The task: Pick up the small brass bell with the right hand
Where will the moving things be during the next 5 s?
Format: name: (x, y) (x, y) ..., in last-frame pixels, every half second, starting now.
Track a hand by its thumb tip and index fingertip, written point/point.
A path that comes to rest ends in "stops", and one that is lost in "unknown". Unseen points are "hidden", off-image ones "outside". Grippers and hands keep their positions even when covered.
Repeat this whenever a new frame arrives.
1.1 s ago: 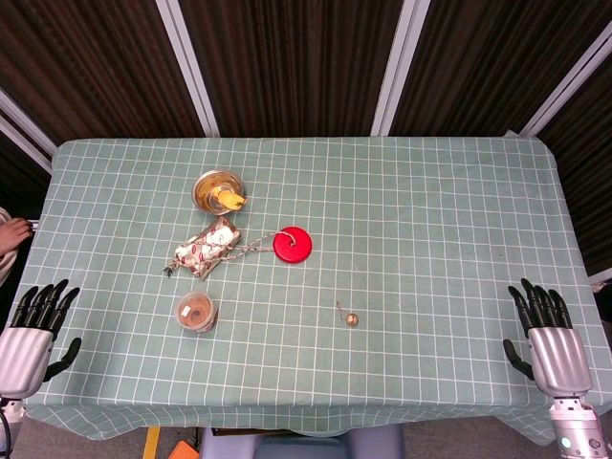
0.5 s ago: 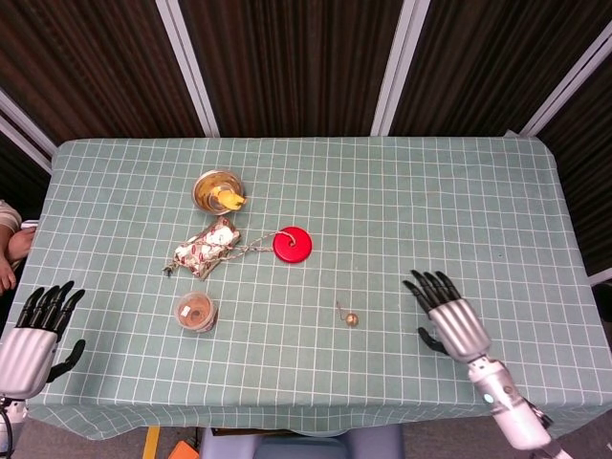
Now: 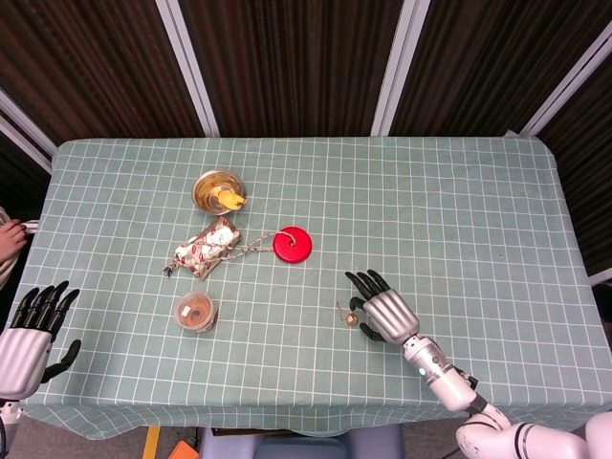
small brass bell: (352, 319) (352, 319) (352, 319) (352, 320) (350, 317) (367, 307) (373, 310) (352, 312) (349, 316) (354, 321) (354, 322)
right robot hand: (361, 325)/(352, 310) (355, 319)/(351, 316) (354, 319)/(351, 317) (352, 319)/(350, 316) (350, 316)/(348, 313) (362, 308)/(360, 306) (366, 310)/(364, 309) (352, 311)/(349, 310) (351, 314)/(348, 312) (356, 319)/(351, 313) (366, 318)/(349, 293)

